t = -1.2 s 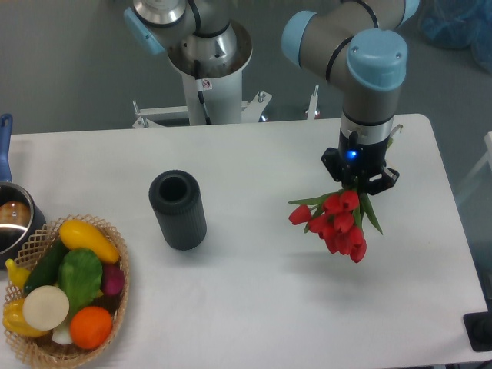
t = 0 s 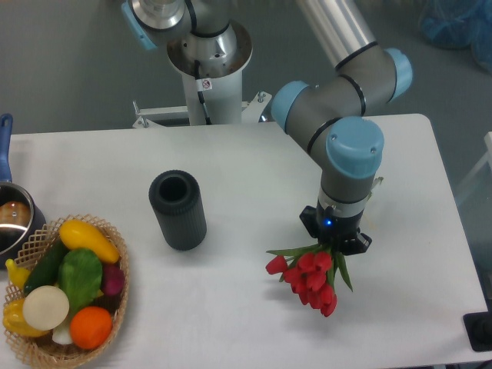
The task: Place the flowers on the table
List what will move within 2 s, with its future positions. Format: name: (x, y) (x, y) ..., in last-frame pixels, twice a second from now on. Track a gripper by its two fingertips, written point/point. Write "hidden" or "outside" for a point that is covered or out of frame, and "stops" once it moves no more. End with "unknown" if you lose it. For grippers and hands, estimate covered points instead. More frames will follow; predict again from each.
red tulip bouquet: (320, 264) (314, 276) (311, 281) stops
black robot gripper: (331, 245)/(339, 248) (316, 253)/(337, 265) (318, 246)/(351, 263) (334, 227)/(376, 245) (349, 211)/(398, 230)

